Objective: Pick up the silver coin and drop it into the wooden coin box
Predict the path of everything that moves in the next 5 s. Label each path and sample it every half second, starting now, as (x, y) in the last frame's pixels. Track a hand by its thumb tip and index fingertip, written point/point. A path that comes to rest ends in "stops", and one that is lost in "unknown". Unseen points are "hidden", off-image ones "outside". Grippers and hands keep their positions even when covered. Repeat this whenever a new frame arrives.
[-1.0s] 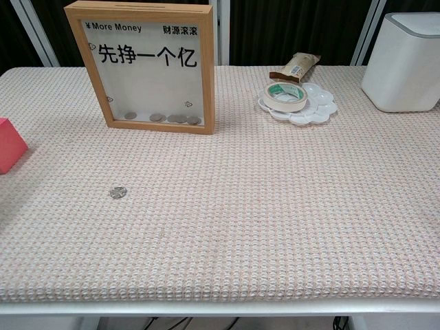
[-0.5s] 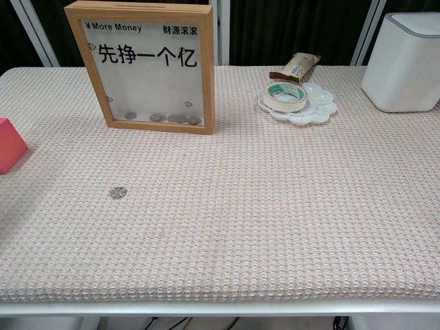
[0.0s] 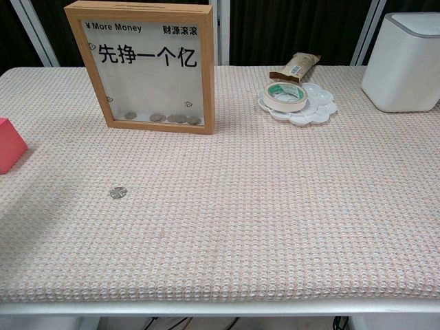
five-fingered robot hand: outside (9, 214)/(56, 134) (71, 212)/(108, 155) (95, 210)/(115, 175) (102, 208)/(119, 181) (107, 206)/(123, 182) (106, 205)/(120, 184) (107, 205)/(118, 188) (114, 202)/(122, 190) (117, 196)/(122, 188) (115, 190)/(117, 180)

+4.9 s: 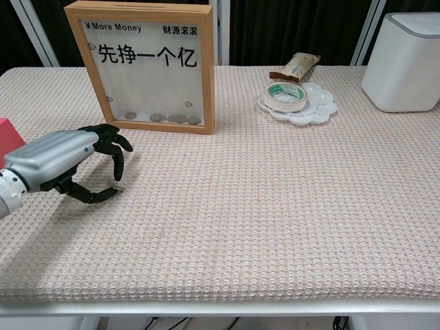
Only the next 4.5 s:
silver coin: (118, 189) (118, 187) (105, 179) (0, 66) hidden hidden (139, 0) (135, 1) (135, 2) (133, 92)
five-fingered robot hand: (115, 190)/(118, 179) (115, 187)/(115, 183) (102, 180)/(102, 175) outside outside outside outside (129, 1)/(133, 0) (131, 2)/(136, 0) outside

